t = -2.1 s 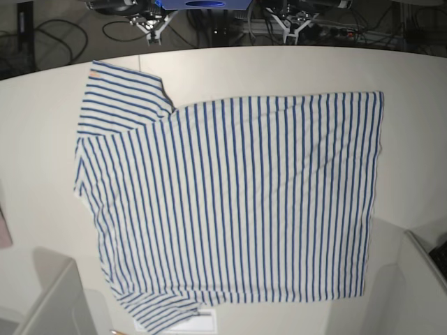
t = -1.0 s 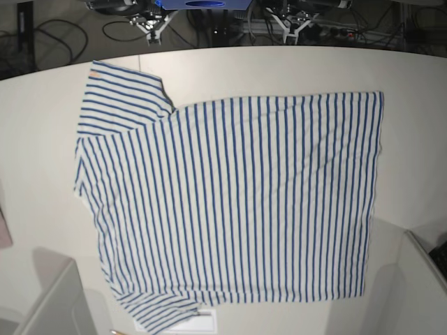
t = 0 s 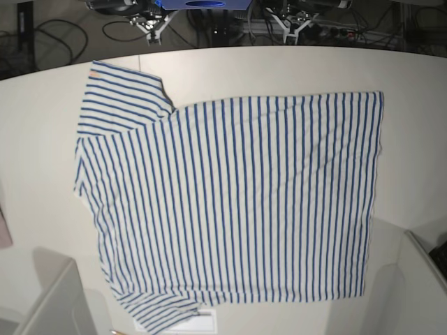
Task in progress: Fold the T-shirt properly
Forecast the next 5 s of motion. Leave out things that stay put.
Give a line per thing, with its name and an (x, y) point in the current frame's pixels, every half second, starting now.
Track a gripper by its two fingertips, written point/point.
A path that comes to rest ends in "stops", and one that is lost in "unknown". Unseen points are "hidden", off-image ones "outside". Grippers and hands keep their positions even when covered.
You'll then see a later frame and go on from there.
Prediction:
robot's left gripper: (286, 13)/(286, 13) (286, 13)/(286, 13) (286, 13)/(286, 13) (286, 13)/(286, 13) (286, 26)/(286, 26) outside outside outside outside (343, 20)/(343, 20) (372, 46)/(371, 46)
robot's right gripper: (159, 16)/(159, 16) (159, 16)/(159, 16) (159, 16)/(159, 16) (159, 16)/(159, 16) (159, 15)/(159, 15) (162, 15)/(162, 15) outside outside outside (60, 67)/(60, 67) (83, 129)/(66, 125)

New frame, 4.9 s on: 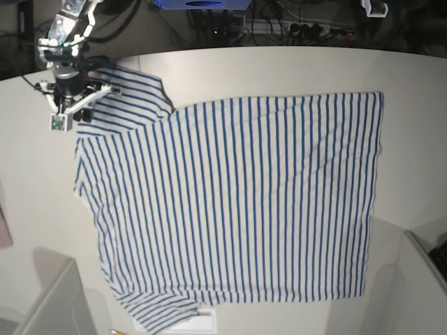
blue and white striped T-shirt: (225, 198) (225, 198) (225, 198) (225, 198) (225, 198) (225, 198) (225, 198) (224, 187) (224, 180) (224, 182) (226, 192)
robot's left gripper: (366, 43)/(365, 43) (398, 54)/(381, 59) (400, 76)/(386, 80) (407, 88)/(394, 95) (392, 85)/(378, 95) (382, 98)/(371, 110) (371, 107)/(370, 108) (375, 97)/(374, 98) (375, 89)/(375, 89) (371, 114)/(370, 115) (373, 128)/(373, 129)
robot's right gripper: (83, 124)/(75, 123) (65, 118)/(49, 109) (85, 110)/(70, 101) (105, 114)/(90, 107) (99, 107)/(99, 107) (99, 107)/(99, 107) (99, 108)/(99, 108) (94, 95)/(94, 95) (82, 90)/(81, 90) (81, 121)/(80, 120) (92, 154)/(91, 154)

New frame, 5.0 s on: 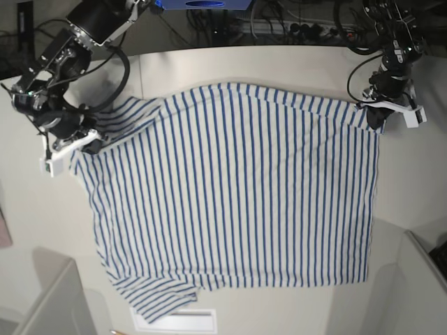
blue and white striped T-shirt: (226, 192) (226, 200) (228, 210) (228, 212) stops
robot's left gripper: (373, 128)/(373, 129) (373, 142)/(372, 143) (376, 148)/(375, 149) (384, 152)/(383, 152) (383, 163)/(383, 164) (382, 168)/(382, 168) (382, 169)/(381, 170) (392, 173)/(372, 189) (403, 134)/(382, 149) (390, 106)/(375, 123) (387, 125)/(374, 142)
robot's right gripper: (92, 154)/(91, 154) (95, 175)/(95, 175) (94, 193)/(93, 193) (98, 203)/(98, 202) (103, 213)/(102, 213) (105, 221)/(104, 220) (108, 224)/(98, 216) (96, 223)/(81, 213) (62, 173)/(54, 156) (75, 162)/(71, 144) (83, 175)/(78, 158)

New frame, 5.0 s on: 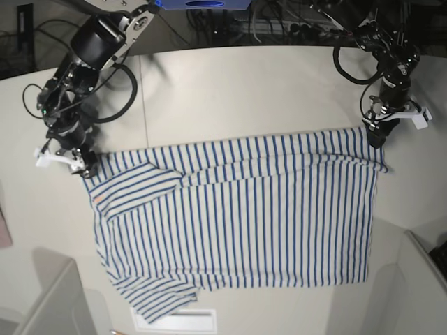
blue and white striped T-shirt: (228, 216) (229, 216) (233, 225) (235, 207) (233, 179) (232, 157) (232, 147) (233, 144) stops
robot's left gripper: (387, 125)/(374, 142) (370, 136)/(369, 137) (398, 171)/(398, 172) (398, 150)/(398, 150) (394, 108)/(393, 108) (394, 82)/(393, 83) (393, 72)/(392, 73) (395, 72)/(394, 72) (429, 59)/(407, 76) (414, 112)/(406, 116) (393, 124)/(393, 124)
robot's right gripper: (83, 175)/(78, 158) (85, 167)/(84, 165) (77, 197)/(76, 195) (72, 181)/(72, 180) (76, 129)/(76, 127) (68, 107)/(67, 105) (71, 90)/(70, 88) (72, 97)/(65, 80) (46, 102)/(40, 85) (73, 187)/(62, 173) (99, 237)/(86, 226)

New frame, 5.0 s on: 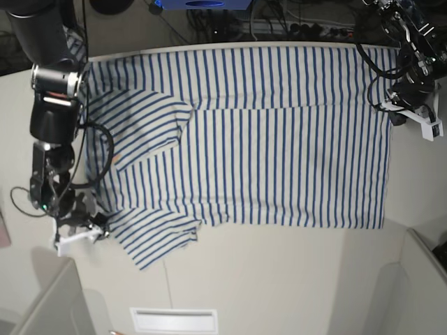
robot's left gripper: (393, 124)/(393, 124) (416, 112)/(415, 112) (417, 110)/(417, 111) (416, 112)/(416, 112) (425, 155)/(401, 167) (406, 202)/(383, 219) (397, 213)/(373, 228) (385, 219)/(359, 231) (377, 219)/(362, 226) (368, 217)/(367, 217) (367, 216)/(366, 216)
robot's right gripper: (99, 237)/(86, 226) (114, 237)/(95, 228) (121, 235)/(102, 227) (119, 232)/(113, 230) (118, 230)/(118, 230) (118, 230)/(117, 230) (117, 230)/(117, 230) (117, 230)/(117, 230) (117, 230)/(117, 230) (117, 231)/(116, 231) (112, 233)/(112, 233)

